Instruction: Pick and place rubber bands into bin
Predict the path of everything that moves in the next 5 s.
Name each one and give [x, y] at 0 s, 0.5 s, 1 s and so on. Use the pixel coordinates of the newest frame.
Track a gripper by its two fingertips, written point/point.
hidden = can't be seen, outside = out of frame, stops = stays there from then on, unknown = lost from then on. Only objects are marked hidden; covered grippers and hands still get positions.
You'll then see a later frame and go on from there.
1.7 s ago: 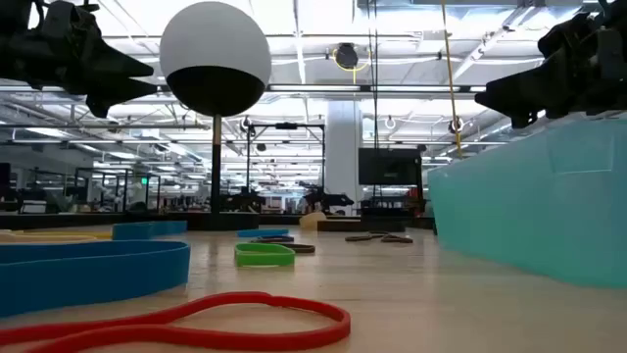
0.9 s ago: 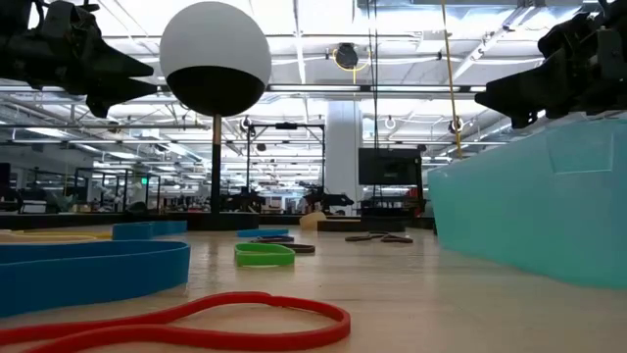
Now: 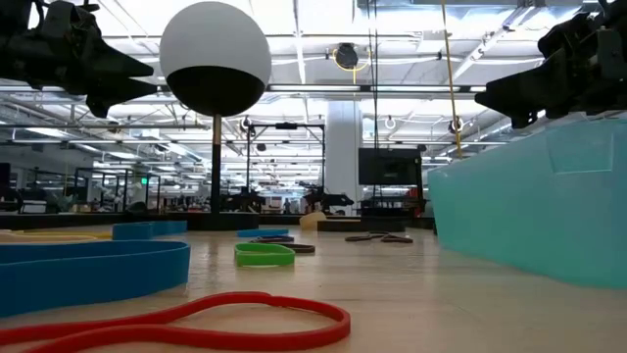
robot's right gripper: [487, 105]/[477, 113] [487, 105]/[477, 113] [487, 105]/[477, 113] [488, 105]/[477, 114] [488, 106]/[477, 114] [481, 111]/[474, 118] [475, 136]/[471, 138] [469, 134]/[468, 136] [487, 144]/[484, 142] [509, 182]/[498, 179] [521, 220]/[506, 214]

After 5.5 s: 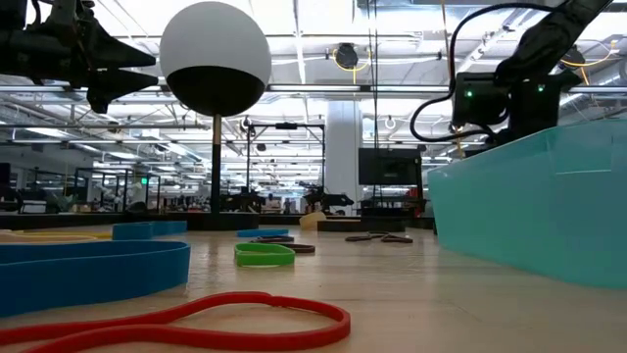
green rubber band: hidden hidden hidden [443, 102] [429, 29] hidden [556, 101] hidden hidden hidden hidden
robot's right gripper: [532, 234]/[517, 228] [528, 233]/[524, 232] [485, 198]/[485, 198] [428, 83]/[428, 83] outside [443, 8]/[443, 8] [514, 66]/[514, 66] [575, 181]/[575, 181] [593, 227]/[593, 227] [595, 227]/[590, 227] [617, 200]/[589, 203]

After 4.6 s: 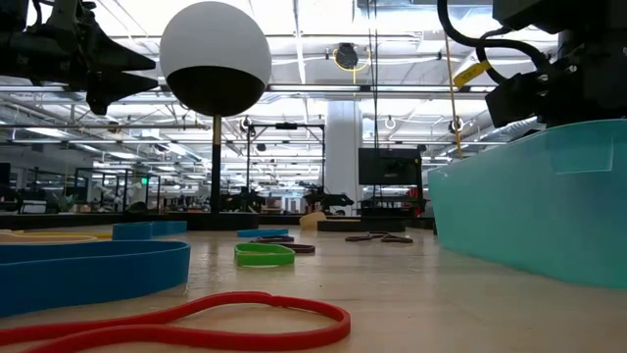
black rubber band: [462, 227] [462, 227] [462, 227] [462, 227] [462, 227] [462, 227] [462, 227] [460, 227] [451, 198] [435, 125] [436, 55]
robot's right gripper: [596, 227]/[587, 226] [615, 171]/[587, 179] [469, 46]/[464, 58] outside/[426, 4] [422, 114]/[419, 115] [449, 179]/[443, 177] [470, 220]/[463, 215] [476, 230]/[471, 227] [468, 225]/[468, 225] [420, 111]/[420, 111] outside

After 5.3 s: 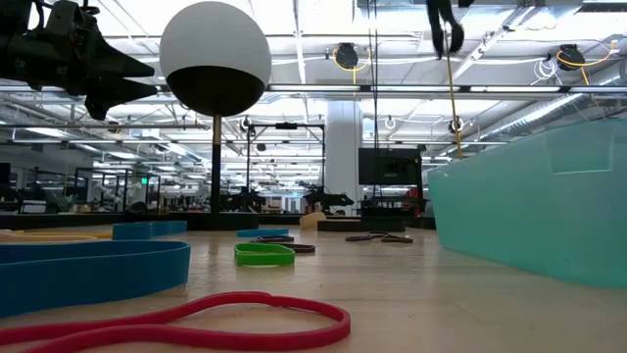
black rubber band: [444, 14] [484, 4] [532, 64] [566, 132] hidden hidden hidden hidden hidden hidden hidden
robot's right gripper: outside outside outside [572, 124]/[572, 124] [582, 207]/[582, 207] [588, 244]/[585, 242] [600, 245]/[585, 239] [570, 137]/[554, 146] outside/[451, 15] [411, 21]/[412, 32] [408, 76]/[414, 78]

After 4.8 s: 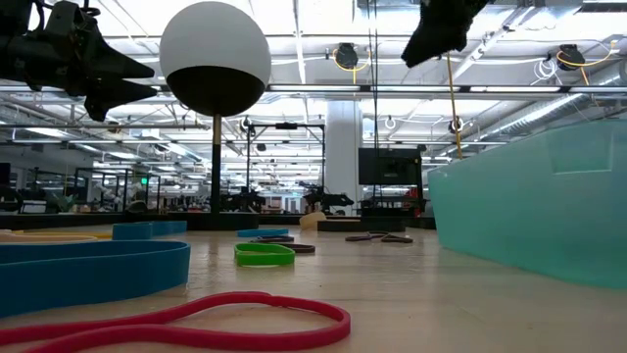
black rubber band: [428, 223] [428, 223] [428, 223] [428, 223] [428, 223] [429, 223] [430, 223] [424, 186] hidden hidden hidden
robot's right gripper: [403, 57]/[408, 62] [407, 117]/[413, 119] [416, 177]/[422, 176] [428, 207]/[433, 205] [430, 214]/[436, 213] [435, 221]/[439, 219] [438, 222]/[439, 222] [425, 163]/[425, 163] [426, 10]/[426, 11] outside outside

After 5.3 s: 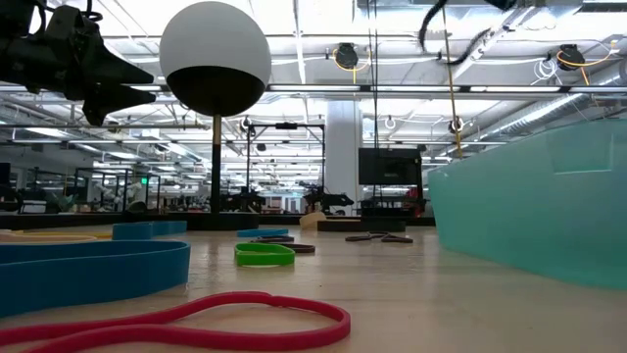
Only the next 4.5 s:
black rubber band: [457, 25] [556, 71] hidden hidden hidden hidden hidden hidden hidden hidden
robot's right gripper: outside [554, 38]/[554, 38] [594, 194]/[594, 194] [603, 214]/[603, 214] [611, 223]/[610, 224] [617, 217]/[601, 221] [558, 130]/[544, 148] outside outside/[399, 2] [380, 79]/[381, 81]

